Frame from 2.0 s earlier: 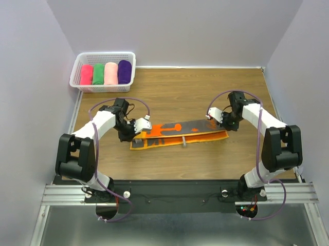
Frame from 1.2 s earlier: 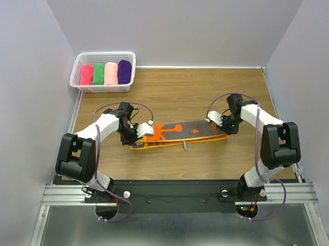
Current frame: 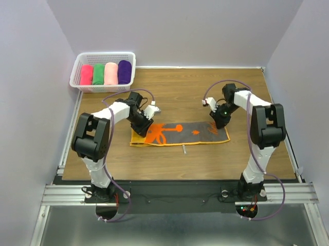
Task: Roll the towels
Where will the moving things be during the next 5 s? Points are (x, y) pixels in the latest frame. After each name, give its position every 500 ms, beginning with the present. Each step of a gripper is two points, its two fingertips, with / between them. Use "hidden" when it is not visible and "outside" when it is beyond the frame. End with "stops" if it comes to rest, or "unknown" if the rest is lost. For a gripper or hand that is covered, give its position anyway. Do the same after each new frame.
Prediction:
grey and orange towel: (179, 134) (179, 131) (178, 129) (175, 131) (173, 133) (172, 129) (172, 129) (172, 129) (172, 129) (172, 129) (172, 126)
robot's left gripper: (143, 133)/(146, 136) (156, 94)/(161, 98) (146, 95)/(151, 99) (148, 107)/(152, 109) (158, 106)/(161, 107) (145, 93)/(153, 96) (162, 141)/(164, 154) (168, 166)/(166, 175) (172, 170)/(172, 171) (172, 171)/(172, 171) (174, 165)/(174, 165)
robot's right gripper: (218, 129)/(218, 128) (204, 155)/(205, 153) (192, 140)/(193, 138) (196, 156)/(197, 155) (178, 154)/(180, 152) (186, 127)/(189, 125) (188, 131)/(191, 129) (187, 132)/(190, 130) (187, 142)/(189, 141) (185, 135)/(187, 134) (186, 130)/(189, 127)

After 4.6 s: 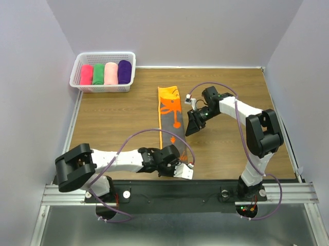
grey and orange towel: (172, 129) (172, 125) (172, 121) (172, 119) stops
robot's left gripper: (172, 171)/(172, 171) (174, 163)/(174, 163) (174, 137)/(174, 137) (171, 126)/(171, 126) (171, 125)/(171, 125) (168, 126)/(168, 126) (160, 102)/(165, 116) (152, 114)/(159, 131) (165, 138)/(164, 156) (171, 138)/(170, 152) (172, 139)/(172, 144)
robot's right gripper: (185, 135)/(187, 134) (186, 129)/(190, 126) (191, 116)/(198, 113) (192, 116)/(199, 112) (193, 116)/(199, 112) (193, 117)/(199, 113) (193, 118)/(196, 117) (175, 136)/(176, 135) (176, 138)/(177, 138) (179, 119)/(184, 117) (199, 102)/(207, 96)

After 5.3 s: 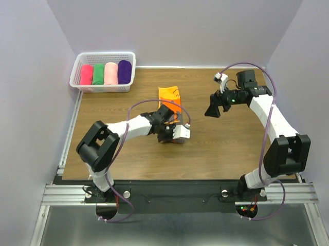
grey and orange towel: (171, 115) (172, 119) (172, 121) (172, 121) (174, 121) stops
robot's left gripper: (171, 139)/(171, 141) (172, 146)/(172, 147) (172, 146)/(172, 146) (172, 146)/(172, 146) (171, 144)/(171, 146) (146, 116)/(147, 121) (144, 128)/(147, 142) (167, 140)/(164, 154) (172, 141)/(170, 151) (172, 148)/(172, 150) (175, 146)/(175, 147)
robot's right gripper: (205, 114)/(213, 106) (206, 153)/(209, 137) (182, 153)/(185, 136) (173, 149)/(175, 137) (176, 148)/(176, 147) (177, 149)/(177, 149) (177, 148)/(177, 148) (177, 149)/(177, 149) (176, 148)/(176, 148) (174, 132)/(177, 130) (203, 107)/(209, 102)

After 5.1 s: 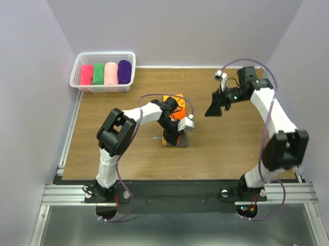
grey and orange towel: (175, 121) (175, 120) (174, 119) (173, 119) (172, 120) (174, 125) (175, 128) (175, 128) (176, 126) (175, 122) (174, 120)
robot's left gripper: (175, 144)/(175, 145) (174, 141)/(175, 142) (174, 141)/(174, 142) (173, 141)/(174, 143) (146, 117)/(148, 122) (139, 119)/(144, 136) (169, 141)/(165, 158) (172, 143)/(171, 151) (172, 147)/(171, 150) (174, 139)/(174, 141) (174, 139)/(174, 140)
robot's right gripper: (205, 115)/(211, 107) (196, 145)/(201, 129) (179, 146)/(180, 130) (176, 144)/(176, 141) (175, 143)/(175, 143) (174, 149)/(174, 149) (175, 149)/(175, 149) (175, 150)/(175, 150) (179, 124)/(182, 124) (207, 109)/(214, 102) (184, 147)/(186, 130)

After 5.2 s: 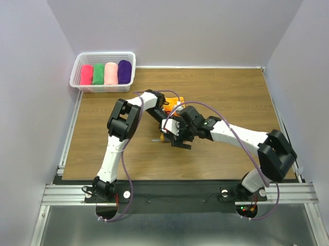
robot's left gripper: (174, 139)/(174, 141) (173, 140)/(174, 141) (155, 125)/(156, 130) (115, 90)/(128, 104) (155, 137)/(154, 155) (170, 135)/(167, 150) (171, 139)/(170, 143) (170, 141)/(169, 145) (170, 139)/(170, 142) stops
robot's right gripper: (180, 145)/(181, 128) (177, 142)/(177, 137) (177, 143)/(177, 140) (171, 144)/(172, 142) (175, 144)/(175, 143) (175, 144)/(175, 144) (174, 143)/(175, 144) (183, 112)/(188, 113) (195, 113)/(202, 106) (177, 147)/(179, 131) (174, 147)/(174, 133)

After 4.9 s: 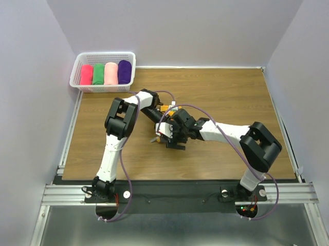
grey and orange towel: (170, 125) (169, 126) (168, 127) (167, 128) (166, 131) (168, 132) (169, 132) (169, 132) (168, 133) (167, 134) (167, 135)
robot's left gripper: (169, 139)/(169, 140) (164, 138)/(164, 141) (127, 109)/(132, 119) (146, 129)/(147, 145) (163, 134)/(160, 150) (166, 133)/(164, 146) (165, 145)/(165, 149) (166, 143)/(166, 145) (166, 144)/(167, 145) (166, 147)/(166, 148) (165, 148)/(166, 148)
robot's right gripper: (174, 147)/(175, 132) (172, 142)/(172, 139) (172, 142)/(172, 140) (169, 143)/(169, 142) (170, 147)/(171, 147) (171, 147)/(172, 148) (176, 125)/(179, 126) (193, 106)/(202, 97) (181, 131)/(185, 114) (176, 148)/(175, 131) (172, 152)/(171, 139)

